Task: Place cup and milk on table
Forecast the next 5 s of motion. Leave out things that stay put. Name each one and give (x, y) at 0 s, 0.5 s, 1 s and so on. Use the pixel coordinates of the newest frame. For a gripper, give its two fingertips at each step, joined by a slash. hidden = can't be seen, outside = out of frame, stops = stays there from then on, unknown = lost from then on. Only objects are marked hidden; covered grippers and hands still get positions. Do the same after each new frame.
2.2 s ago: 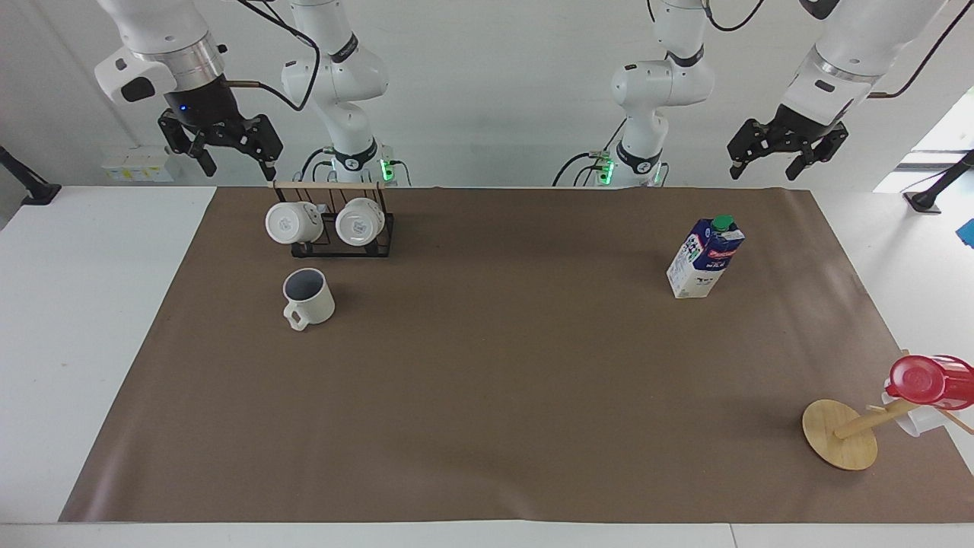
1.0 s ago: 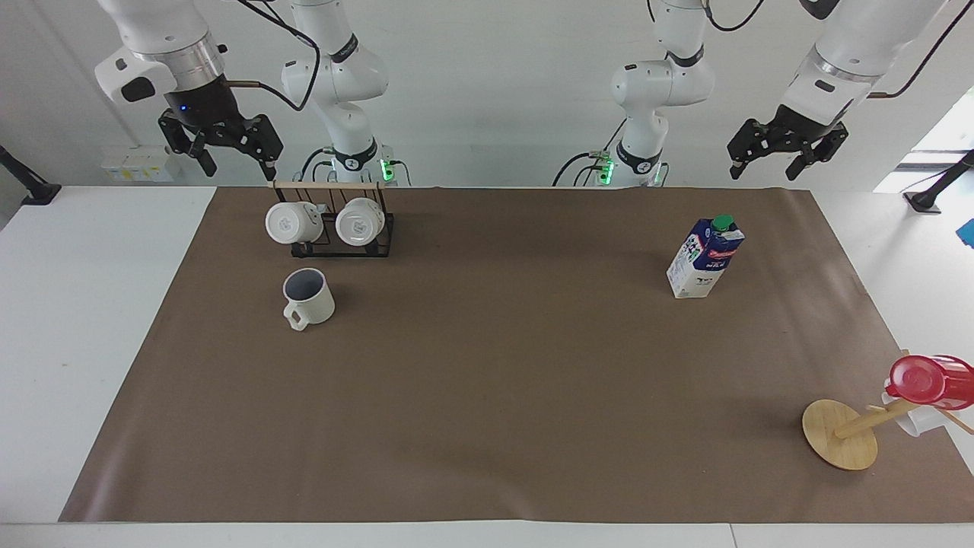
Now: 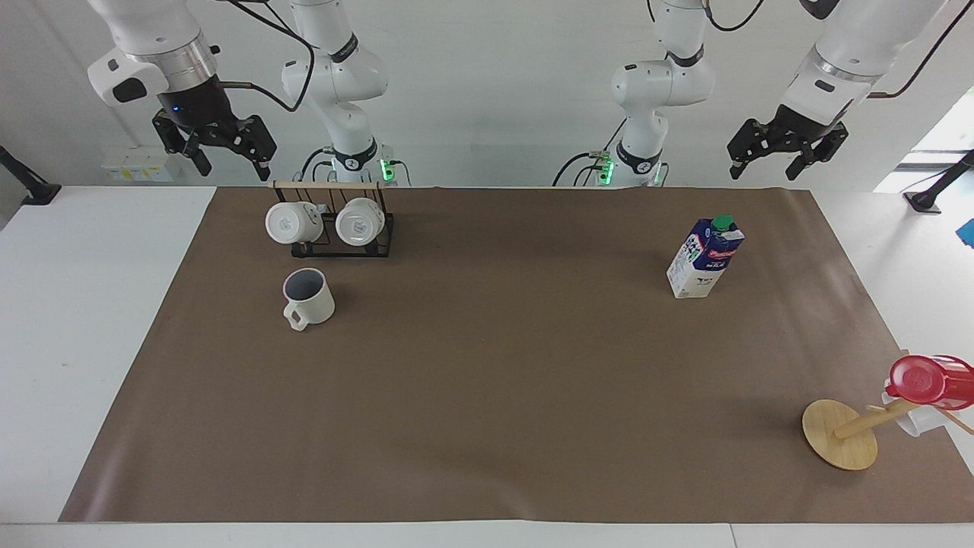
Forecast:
white mug with dark interior: (309, 298) (309, 298) (309, 298) (309, 298) (309, 298) (309, 298) (309, 298) (308, 303) (310, 320) (341, 324) (391, 318)
robot's right gripper: (208, 172)/(263, 177) (217, 182)/(271, 186) (223, 212)/(276, 216) (269, 255)/(318, 257) (294, 288)/(339, 288) (303, 297)/(346, 298) (306, 303)/(348, 303) (321, 307)/(334, 307) (324, 320)/(326, 320) (361, 329)/(362, 329) (407, 321)/(409, 322)

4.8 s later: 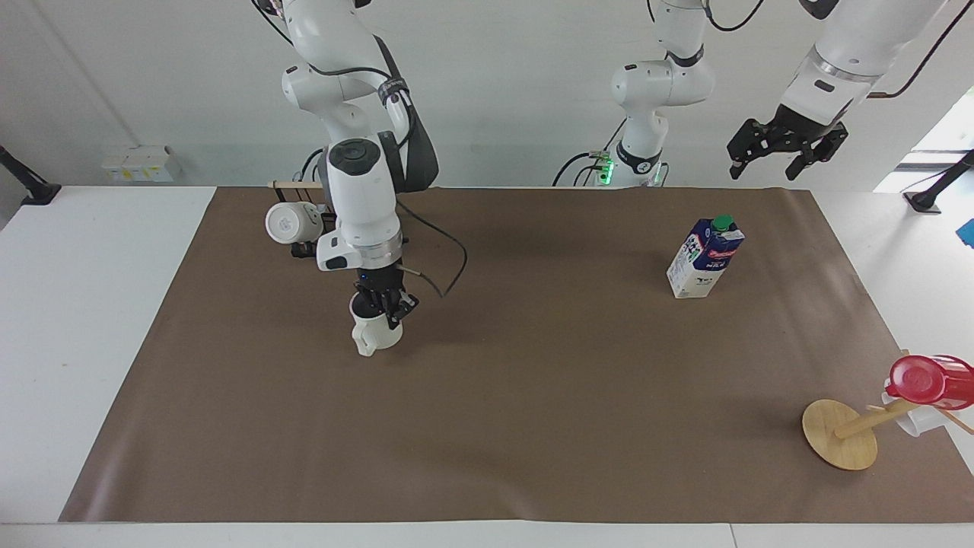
white mug with dark interior: (376, 323) (425, 307) (463, 303) (470, 299) stops
blue and white milk carton: (705, 257) (705, 257) (705, 257) (705, 257) (705, 257) (705, 257) (705, 258) (706, 260) (697, 258) (654, 251) (599, 247)
robot's left gripper: (737, 175)/(789, 175) (725, 185)/(774, 185) (723, 210)/(770, 211) (714, 224)/(759, 225) (705, 235)/(749, 237) (694, 242)/(738, 245) (697, 243)/(737, 245) (704, 246)/(729, 247) (711, 244)/(734, 244) (650, 237)/(674, 236) (593, 228)/(616, 226)
robot's right gripper: (391, 326)/(393, 327) (440, 314)/(441, 315) (476, 310)/(478, 311) (486, 307)/(487, 308) (475, 303)/(494, 314) (462, 301)/(502, 314) (407, 282)/(453, 291) (334, 281)/(383, 287) (260, 255)/(311, 262) (221, 235)/(270, 242) (191, 199)/(242, 207)

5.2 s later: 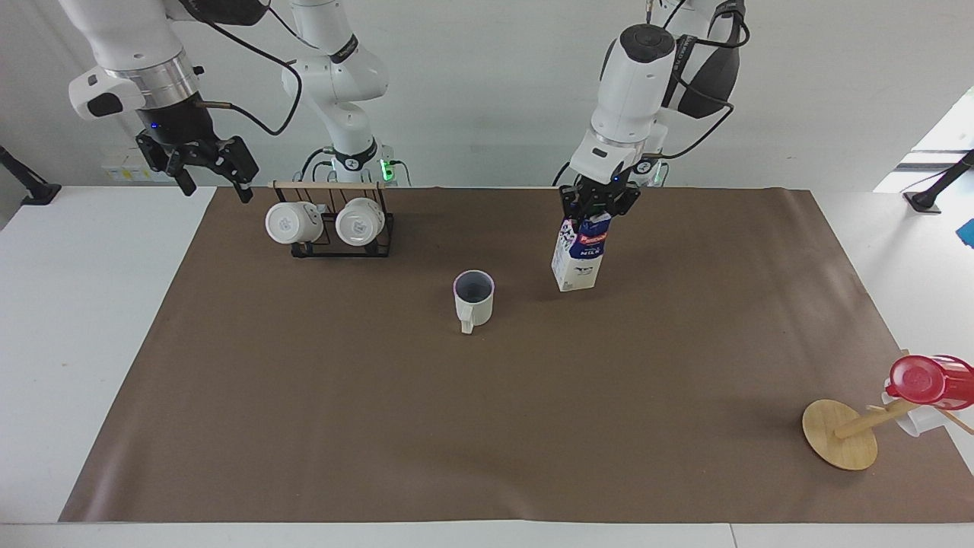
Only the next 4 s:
blue and white milk carton: (580, 247) (564, 274) (554, 280) stops
robot's left gripper: (578, 231)/(601, 229) (559, 263)/(581, 261) (548, 270)/(571, 268) (544, 269)/(576, 267) (550, 246)/(595, 242) (642, 217)/(692, 216) (720, 211)/(772, 212) (733, 208)/(786, 209) (735, 203)/(787, 203)
robot's right gripper: (191, 192)/(244, 199) (199, 190)/(252, 196) (198, 185)/(253, 190) (204, 186)/(259, 190) stops

